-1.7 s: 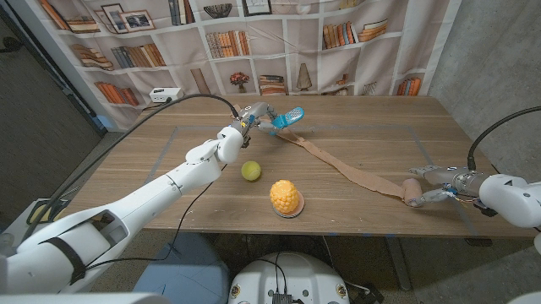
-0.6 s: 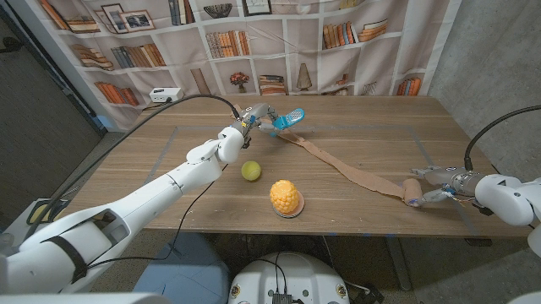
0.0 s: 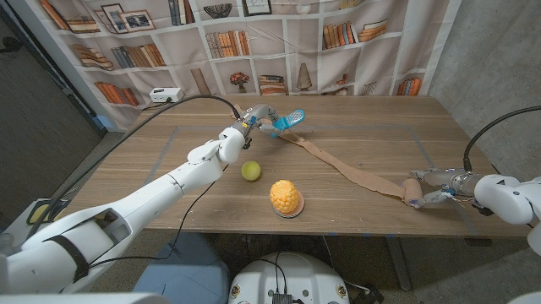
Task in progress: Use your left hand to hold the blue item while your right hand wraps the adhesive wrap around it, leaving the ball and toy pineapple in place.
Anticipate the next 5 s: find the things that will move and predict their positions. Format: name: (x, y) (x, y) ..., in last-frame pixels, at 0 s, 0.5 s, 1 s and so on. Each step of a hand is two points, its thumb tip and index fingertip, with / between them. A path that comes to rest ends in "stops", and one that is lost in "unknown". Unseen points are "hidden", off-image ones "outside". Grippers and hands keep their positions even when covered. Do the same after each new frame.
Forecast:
blue plastic grater: (287, 121) (288, 121) (288, 122) (287, 122) (286, 121) (285, 120) (285, 118) (287, 116) (289, 115) (294, 115) (299, 117)
tan adhesive bandage wrap: (355, 172) (355, 173) (355, 173) (355, 174) (354, 171) (351, 164) (349, 158) (345, 153) (341, 147) (334, 141) (328, 135)
left robot hand: (278, 130)/(276, 118) (278, 131)/(277, 119) (278, 131)/(277, 119) (278, 131)/(277, 119) (276, 131)/(275, 119) (275, 129)/(274, 117) (275, 128)/(274, 116) (276, 126)/(276, 114) (278, 125)/(278, 112) (282, 124)/(282, 111) (287, 125)/(287, 112)
right robot hand: (410, 203)/(410, 172) (412, 204)/(412, 176) (413, 205)/(414, 178) (413, 204)/(414, 178) (408, 194)/(413, 169) (403, 178)/(410, 154) (398, 166)/(406, 141) (393, 159)/(401, 133) (386, 151)/(394, 125) (377, 143)/(385, 116) (367, 136)/(374, 108)

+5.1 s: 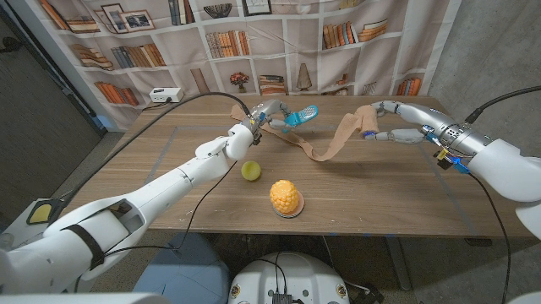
blue plastic grater: (300, 117) (305, 119) (309, 120) (314, 121) (318, 122) (320, 121) (320, 121) (321, 120) stops
tan adhesive bandage wrap: (326, 134) (321, 130) (316, 126) (312, 123) (308, 120) (309, 116) (309, 111) (307, 107) (308, 103) stops
left robot hand: (288, 126)/(288, 113) (293, 127)/(294, 115) (297, 129)/(298, 116) (301, 130)/(302, 116) (305, 131)/(306, 116) stops
right robot hand: (365, 134)/(372, 106) (356, 131)/(362, 102) (348, 125)/(354, 96) (343, 118)/(349, 90) (337, 111)/(343, 83) (337, 100)/(343, 75) (335, 91)/(344, 67) (331, 82)/(342, 59) (330, 73)/(341, 51) (331, 70)/(342, 50) (332, 69)/(343, 51)

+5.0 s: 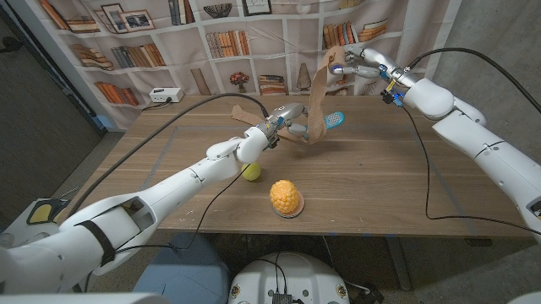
blue plastic grater: (325, 122) (325, 119) (325, 116) (323, 111) (319, 106) (313, 101) (312, 95) (305, 98) (301, 105) (300, 109) (299, 113)
tan adhesive bandage wrap: (310, 103) (308, 107) (305, 111) (302, 115) (301, 116) (301, 116) (303, 113) (300, 114) (296, 121) (295, 123) (293, 126)
left robot hand: (309, 131)/(310, 117) (309, 128)/(311, 113) (308, 125)/(311, 109) (305, 122)/(308, 107) (301, 119)/(304, 104) (296, 115)/(298, 100) (294, 110)/(297, 94) (287, 112)/(289, 97) (284, 117)/(286, 103) (283, 120)/(285, 107) (283, 123)/(285, 110)
right robot hand: (332, 69)/(343, 51) (335, 78)/(345, 62) (338, 88)/(347, 74) (341, 102)/(349, 90) (344, 115)/(352, 105) (347, 127)/(355, 119) (348, 135)/(357, 126) (351, 141)/(359, 131) (336, 144)/(345, 132) (331, 143)/(338, 128) (325, 142)/(331, 124)

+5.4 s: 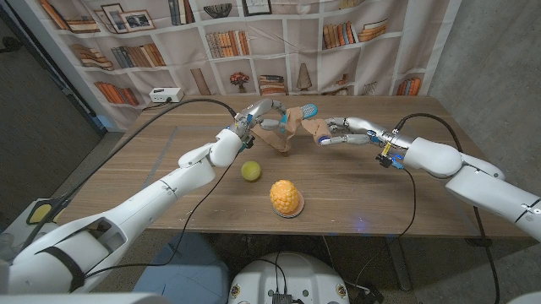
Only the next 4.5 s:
blue plastic grater: (298, 116) (299, 118) (301, 121) (303, 124) (302, 127) (299, 130) (295, 131) stops
left robot hand: (282, 126)/(284, 113) (284, 128)/(286, 115) (286, 130)/(289, 117) (288, 133)/(291, 120) (287, 136)/(291, 123) (284, 138)/(287, 125) (280, 139)/(284, 126) stops
right robot hand: (320, 141)/(325, 122) (320, 133)/(325, 113) (319, 126)/(324, 104) (316, 119)/(321, 97) (311, 116)/(317, 95) (307, 119)/(312, 97) (305, 121)/(311, 100) stops

